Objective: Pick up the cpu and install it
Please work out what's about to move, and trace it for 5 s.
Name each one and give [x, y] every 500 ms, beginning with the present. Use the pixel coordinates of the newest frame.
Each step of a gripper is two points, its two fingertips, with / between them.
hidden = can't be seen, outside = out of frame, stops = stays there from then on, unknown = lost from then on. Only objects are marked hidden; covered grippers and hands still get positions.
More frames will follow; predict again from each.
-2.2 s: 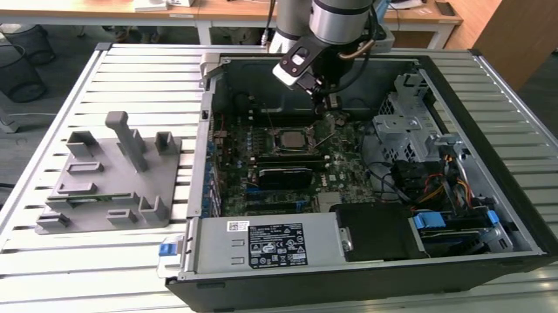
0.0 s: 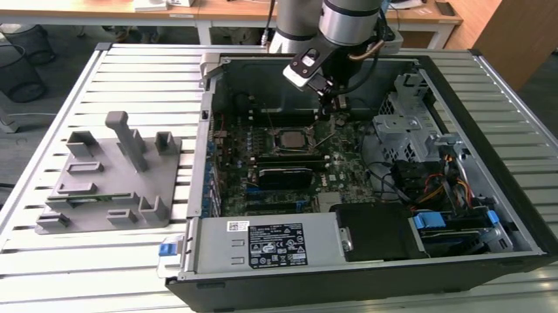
gripper: [323, 123]/[323, 123] [324, 123]/[324, 123] [325, 123]/[325, 123] [327, 123]/[327, 123] [330, 123]/[330, 123] [332, 123]/[332, 123] [335, 123]/[335, 122] [337, 122]/[337, 122] stops

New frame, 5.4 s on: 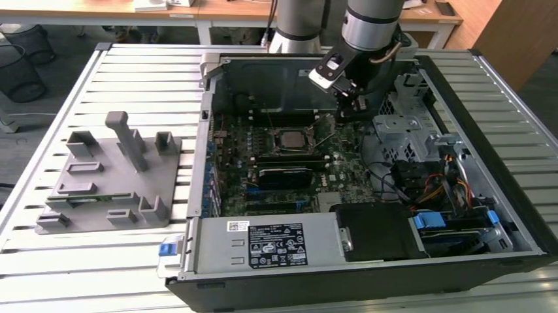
gripper: [340, 126]/[340, 126] [339, 127]/[339, 127] [338, 127]/[338, 127] [337, 126]/[337, 126] [335, 126]/[335, 126] [332, 126]/[332, 126] [329, 126]/[329, 126] [327, 126]/[327, 126] stops

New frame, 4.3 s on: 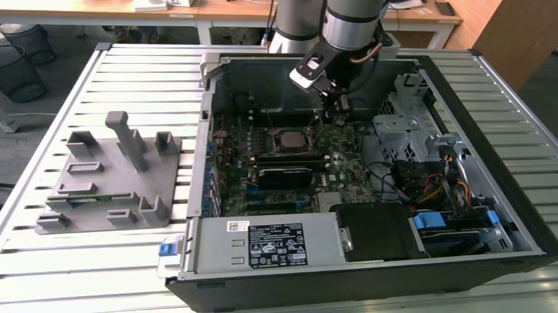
gripper: [326, 126]/[325, 126] [324, 126]/[324, 126] [324, 126]/[324, 126] [323, 126]/[323, 126] [322, 126]/[322, 126] [321, 126]/[321, 126] [320, 126]/[319, 126] [318, 127]/[318, 126] [316, 127]/[316, 127] [312, 127]/[312, 127] [306, 128]/[306, 128]

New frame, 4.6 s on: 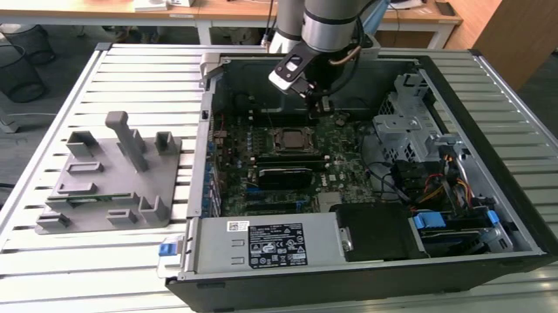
metal CPU socket lever: [310, 134] [309, 134] [307, 134] [305, 135] [303, 135] [303, 135] stops
gripper: [311, 127]/[310, 127] [305, 128]/[305, 128] [300, 128]/[300, 128] [296, 129]/[296, 129] [293, 129]/[293, 129] [292, 130]/[292, 129] [291, 130]/[291, 130] stops

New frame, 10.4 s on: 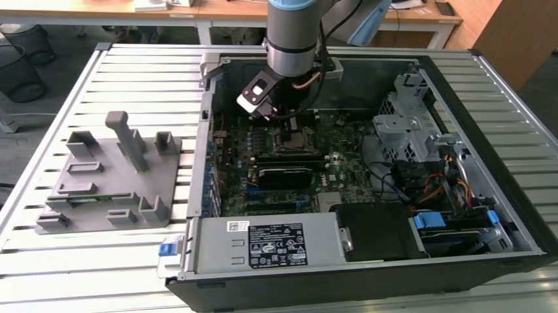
gripper: [285, 142]/[285, 142] [285, 142]/[285, 142] [286, 142]/[285, 142] [286, 140]/[286, 139] [286, 139]/[286, 138] [288, 139]/[288, 139] [291, 139]/[291, 139] [293, 139]/[293, 139] stops

